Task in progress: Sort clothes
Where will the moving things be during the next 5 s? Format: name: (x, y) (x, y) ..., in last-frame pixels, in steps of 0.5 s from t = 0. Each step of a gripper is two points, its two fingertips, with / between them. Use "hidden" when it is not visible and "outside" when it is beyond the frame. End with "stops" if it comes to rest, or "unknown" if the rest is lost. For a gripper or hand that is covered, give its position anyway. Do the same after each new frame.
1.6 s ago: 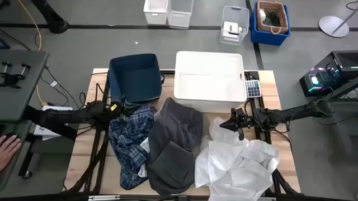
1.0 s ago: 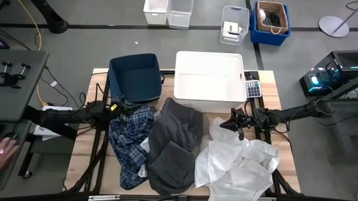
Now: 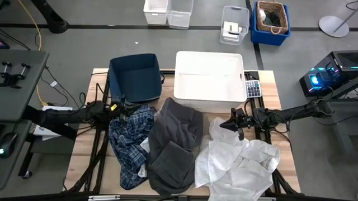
blue plaid garment: (132, 144) (132, 144) (132, 144) (132, 144) (132, 144) (132, 144) (132, 144) (132, 144) (133, 145) (140, 122) (151, 82)
robot's left gripper: (141, 106)/(141, 106) (141, 106)/(141, 106) (141, 105)/(141, 105) (137, 96)/(137, 96) (144, 125)/(144, 125) (130, 145)/(130, 145) (128, 145)/(128, 149) (129, 133)/(129, 142) (134, 138)/(135, 146) (133, 133)/(133, 133) (141, 56)/(141, 56)

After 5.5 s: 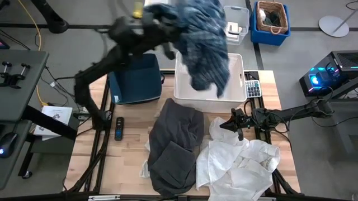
blue plaid garment: (203, 42) (205, 73) (201, 80) stops
dark gray garment: (175, 147) (175, 147) (175, 147) (175, 149) (174, 150) (177, 139) (192, 83) (197, 50) (200, 63) (204, 76) (206, 84)
robot's left gripper: (188, 20)/(188, 20) (196, 38)/(199, 41) (190, 73)/(192, 80) (174, 125)/(170, 136) (176, 134)/(171, 142) (178, 128)/(177, 129) (170, 44)/(170, 45) (203, 36)/(204, 37) (216, 81)/(217, 83) (200, 65)/(204, 72) (173, 110)/(175, 116)

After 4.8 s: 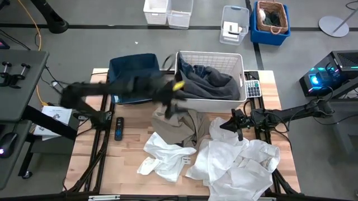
large white shirt: (235, 163) (235, 163) (235, 163) (235, 163) (235, 163) (236, 165) (207, 157) (155, 86) (139, 71) (133, 78) (134, 75)
robot's left gripper: (186, 100)/(187, 110) (153, 96)/(155, 99) (137, 81)/(138, 85) (135, 83)/(133, 89) (134, 96)/(133, 103) (134, 94)/(133, 101) (110, 67)/(103, 75) (96, 63)/(86, 73) (79, 57)/(68, 69) (81, 57)/(70, 69) (85, 59)/(76, 71)
robot's right gripper: (220, 127)/(220, 127) (233, 103)/(233, 103) (220, 133)/(220, 133) (238, 162)/(239, 159) (230, 167)/(234, 156) (226, 167)/(229, 162) (209, 149)/(209, 148) (168, 72)/(168, 70) (143, 44)/(143, 43) (133, 67)/(135, 67) (138, 55)/(144, 51)

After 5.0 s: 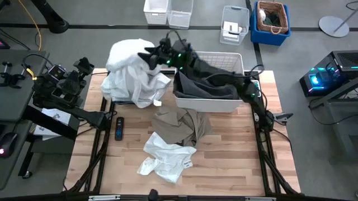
beige garment: (181, 126) (181, 126) (181, 126) (183, 128) (182, 121) (172, 119) (171, 125) (178, 131) (182, 136) stops
robot's left gripper: (85, 59)/(76, 71) (92, 60)/(84, 71) (97, 60)/(90, 71) (98, 60)/(92, 70) (98, 59)/(93, 69) (98, 59)/(94, 68) (100, 59)/(97, 68) (100, 58)/(97, 67) (100, 58)/(97, 67) (101, 58)/(97, 67) (104, 60)/(101, 69)
robot's right gripper: (138, 55)/(144, 51) (161, 100)/(163, 89) (182, 140)/(182, 127) (192, 137)/(192, 135) (173, 118)/(173, 118) (148, 76)/(148, 76) (201, 134)/(201, 134) (240, 148)/(240, 148) (203, 149)/(203, 149) (181, 133)/(181, 122) (183, 133)/(179, 123)

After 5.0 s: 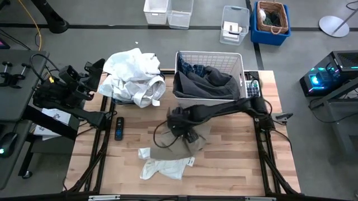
beige garment: (180, 136) (164, 127) (148, 118) (139, 82) (136, 76) (137, 79) (141, 76) (143, 75) (142, 81) (142, 83) (140, 84)
robot's left gripper: (104, 60)/(101, 69) (105, 61)/(102, 70) (103, 59)/(101, 69) (70, 52)/(61, 64) (63, 49)/(55, 62) (77, 50)/(72, 61) (114, 62)/(117, 69) (113, 56)/(119, 63) (133, 73)/(141, 79) (128, 74)/(137, 77) (126, 96)/(132, 100)
robot's right gripper: (183, 133)/(179, 123) (186, 134)/(185, 133) (152, 106)/(152, 106) (142, 46)/(142, 46) (136, 48)/(136, 48) (130, 65)/(133, 62) (145, 44)/(149, 38) (136, 51)/(138, 48) (136, 52)/(138, 50) (147, 49)/(145, 46) (172, 47)/(169, 40)

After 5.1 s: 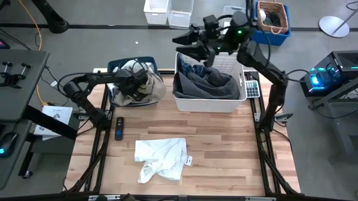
small white garment with tag: (162, 158) (162, 158) (162, 158) (162, 158) (162, 157) (159, 149) (159, 140) (161, 132) stops
robot's left gripper: (126, 95)/(132, 99) (127, 73)/(134, 76) (140, 73)/(145, 76) (147, 147)/(146, 155) (157, 153)/(154, 164) (158, 153)/(158, 165) (157, 131)/(158, 132) (137, 90)/(137, 91) (161, 130)/(161, 139) (160, 133)/(160, 143) (158, 124)/(158, 125)
robot's right gripper: (176, 49)/(172, 42) (184, 51)/(180, 42) (185, 54)/(181, 45) (187, 59)/(184, 51) (185, 63)/(185, 55) (187, 67)/(187, 59) (187, 69)/(188, 61) (188, 70)/(189, 62) (189, 70)/(190, 63) (189, 75)/(191, 67) (189, 79)/(191, 71)

